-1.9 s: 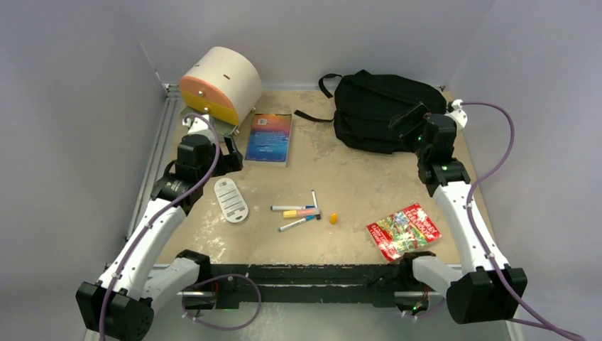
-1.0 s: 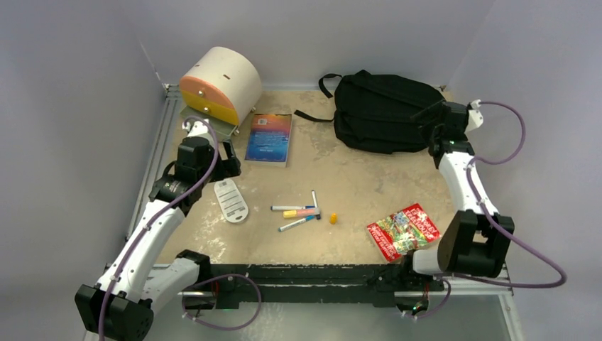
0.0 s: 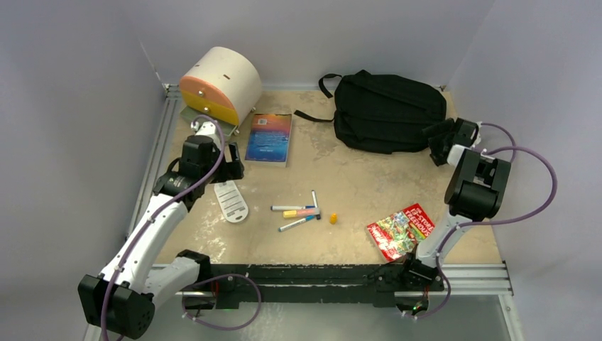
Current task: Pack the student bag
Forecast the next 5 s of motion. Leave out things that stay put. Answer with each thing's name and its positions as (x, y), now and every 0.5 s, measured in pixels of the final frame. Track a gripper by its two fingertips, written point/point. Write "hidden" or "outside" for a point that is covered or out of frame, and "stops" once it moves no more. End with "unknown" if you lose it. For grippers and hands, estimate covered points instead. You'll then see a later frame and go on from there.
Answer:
black backpack: (387, 112) (387, 112) (384, 110) (387, 104) (413, 100) (440, 102) (413, 111) (389, 120) (383, 133) (374, 148) (373, 149)
robot's left gripper: (216, 170)/(242, 167) (217, 168)/(244, 166) (220, 167)/(246, 165) (222, 167)/(247, 165) (229, 166)/(253, 165) (238, 163)/(260, 162) (238, 163)/(260, 162) (262, 144)/(280, 142) (293, 132)/(309, 125) (308, 133)/(325, 127) (278, 118)/(298, 115)
robot's right gripper: (422, 132)/(431, 153) (423, 126)/(429, 144) (423, 133)/(423, 134) (430, 102)/(430, 102) (438, 89)/(438, 89) (491, 54)/(491, 54) (389, 79)/(389, 79) (362, 115)/(362, 115) (351, 144)/(351, 144) (342, 153)/(353, 151) (349, 127)/(365, 133)

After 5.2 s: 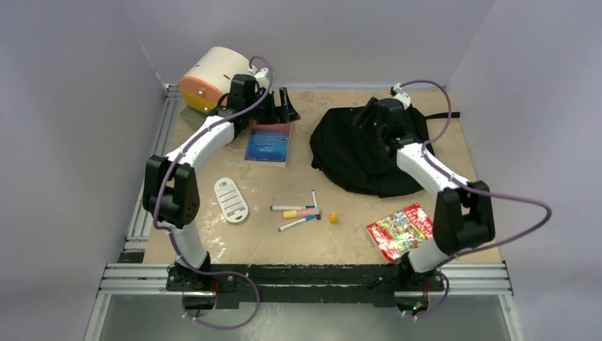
robot's left gripper: (279, 118)/(299, 117) (300, 135)/(319, 138) (309, 117)/(327, 121) (321, 136)/(328, 138) (315, 159)/(320, 160) (301, 134)/(321, 141) (310, 97)/(330, 111) (319, 111)/(332, 125) (327, 116)/(337, 129) (330, 120)/(334, 125) (333, 122)/(334, 123)
robot's right gripper: (356, 117)/(369, 124) (352, 109)/(363, 115) (361, 117)/(374, 126) (363, 152)/(375, 161) (364, 144)/(374, 151) (367, 133)/(378, 139) (362, 143)/(373, 148) (361, 147)/(372, 153) stops

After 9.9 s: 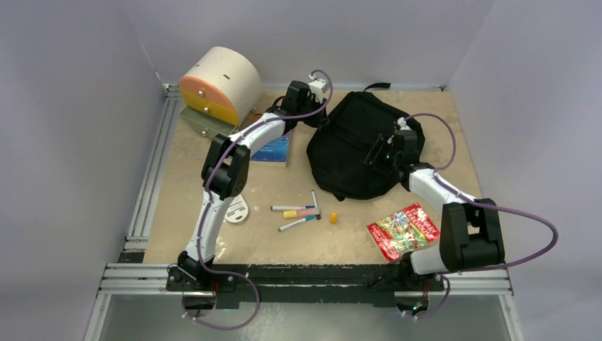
robot's left gripper: (325, 120)/(328, 122) (326, 121)/(327, 121) (321, 127)/(322, 127) (321, 128)/(322, 128) (319, 131)/(320, 131) (308, 138)/(309, 139) (305, 142)/(306, 142) (304, 151)/(305, 152) (319, 160)/(320, 160) (326, 160)/(327, 161) (322, 154)/(323, 155)
robot's right gripper: (361, 157)/(371, 162) (360, 156)/(371, 162) (350, 151)/(360, 156) (324, 136)/(331, 140) (322, 132)/(325, 135) (321, 132)/(324, 134) (321, 125)/(324, 127) (321, 122)/(324, 125) (321, 123)/(324, 126) (333, 119)/(340, 123) (344, 132)/(354, 137)

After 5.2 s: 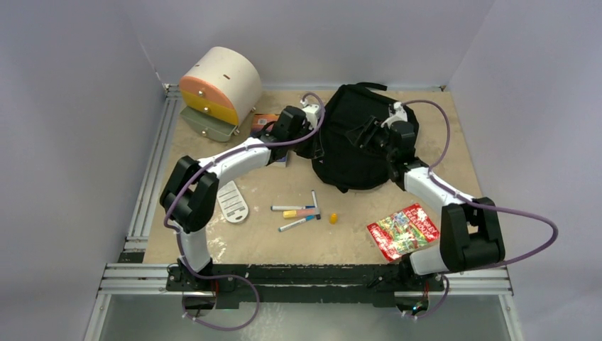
robot's left gripper: (322, 153)/(324, 153) (314, 144)/(318, 145) (301, 138)/(305, 139) (299, 138)/(309, 139) (302, 145)/(312, 146) (310, 148)/(312, 148) (312, 150)/(314, 150) (312, 151)/(313, 151) (310, 150)/(315, 150) (311, 151)/(318, 151) (317, 148)/(318, 148)
robot's right gripper: (347, 133)/(358, 137) (343, 138)/(355, 141) (330, 149)/(339, 155) (325, 155)/(332, 164) (322, 153)/(328, 162) (321, 156)/(326, 164) (319, 155)/(321, 159) (320, 152)/(320, 152) (327, 150)/(327, 150) stops

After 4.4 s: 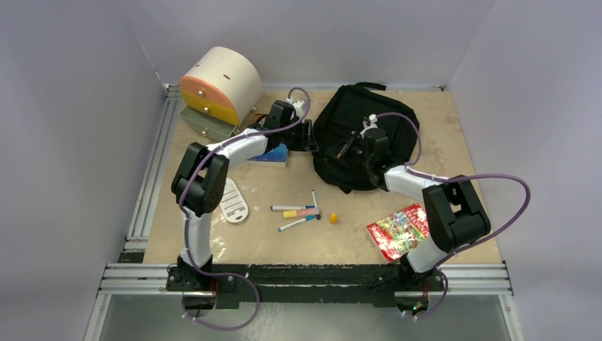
robot's left gripper: (310, 149)/(318, 149) (316, 151)/(317, 151) (317, 141)/(318, 141) (309, 140)/(310, 140) (314, 149)/(315, 149) (316, 152)/(317, 152) stops
robot's right gripper: (327, 150)/(327, 150) (328, 152)/(328, 152) (339, 155)/(339, 155) (348, 153)/(349, 154) (329, 149)/(336, 155) (325, 158)/(334, 164) (320, 162)/(326, 167) (321, 159)/(321, 159) (325, 157)/(325, 157) (319, 155)/(319, 155) (315, 152)/(316, 152)

